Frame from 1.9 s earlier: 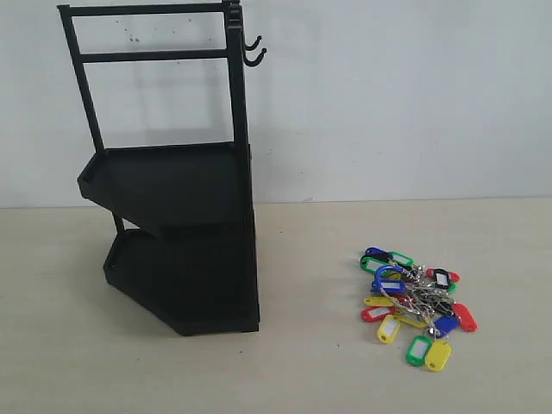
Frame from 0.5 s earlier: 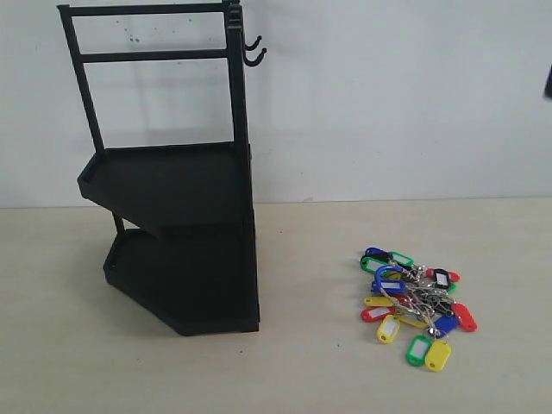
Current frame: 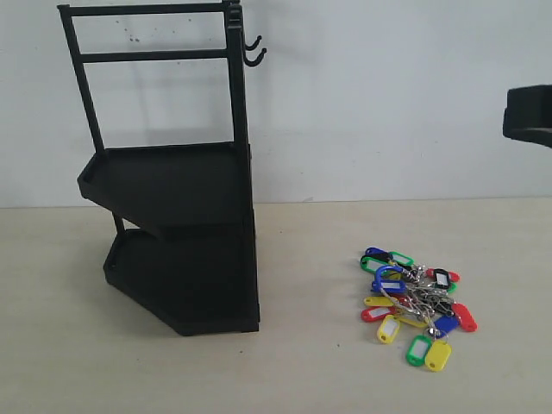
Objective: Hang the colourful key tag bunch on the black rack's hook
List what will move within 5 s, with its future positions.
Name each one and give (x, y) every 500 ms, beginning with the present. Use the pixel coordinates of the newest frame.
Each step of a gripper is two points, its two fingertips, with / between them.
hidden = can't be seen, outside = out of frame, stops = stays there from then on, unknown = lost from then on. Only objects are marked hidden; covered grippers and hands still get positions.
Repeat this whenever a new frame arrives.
colourful key tag bunch: (416, 304) (416, 304) (416, 304) (416, 304) (416, 304) (416, 304) (415, 304) (414, 303) (408, 303) (401, 302) (381, 281)
robot's right gripper: (509, 118)/(510, 118) (498, 204)/(499, 204) (429, 237)/(429, 237) (367, 263)/(404, 263) (356, 269)/(392, 273) (358, 276)/(392, 281) (363, 275)/(383, 278) (359, 275)/(386, 279) (364, 286)/(384, 290) (370, 261)/(373, 262) (373, 227)/(376, 227)

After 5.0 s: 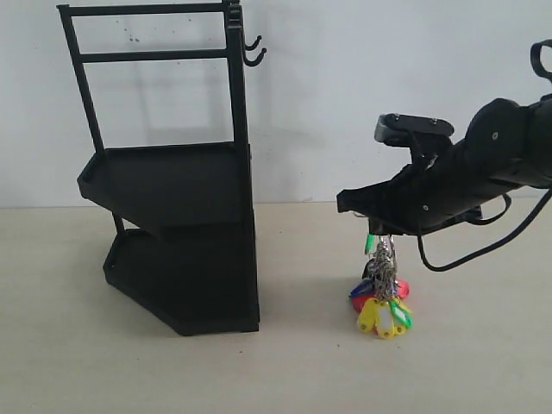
colourful key tag bunch: (381, 281) (406, 316) (384, 283) (383, 260) (381, 256) (379, 251) (384, 266) (360, 224) (329, 168) (296, 135) (279, 120)
robot's right gripper: (373, 227)/(376, 227) (390, 262)/(393, 261) (403, 234)/(405, 233) (399, 214)/(401, 214) (393, 197)/(395, 197) (381, 195)/(383, 195) (386, 211)/(388, 210) (359, 170)/(361, 170) (338, 98)/(340, 98) (297, 53)/(300, 53) (274, 45)/(276, 45)

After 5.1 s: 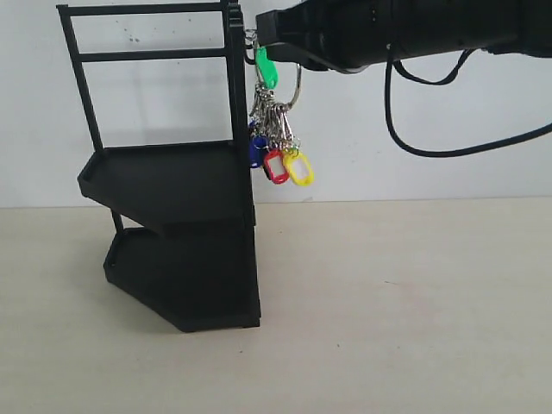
colourful key tag bunch: (277, 117) (275, 118) (272, 122) (263, 135) (258, 142) stops
robot's right gripper: (269, 44)/(272, 44) (284, 30)/(286, 30) (267, 44)/(269, 44) (246, 66)/(284, 65) (266, 63)/(288, 62) (318, 87)/(319, 87) (350, 188)/(351, 188) (351, 293)/(352, 293) (354, 250)/(354, 250) (530, 218)/(531, 218) outside

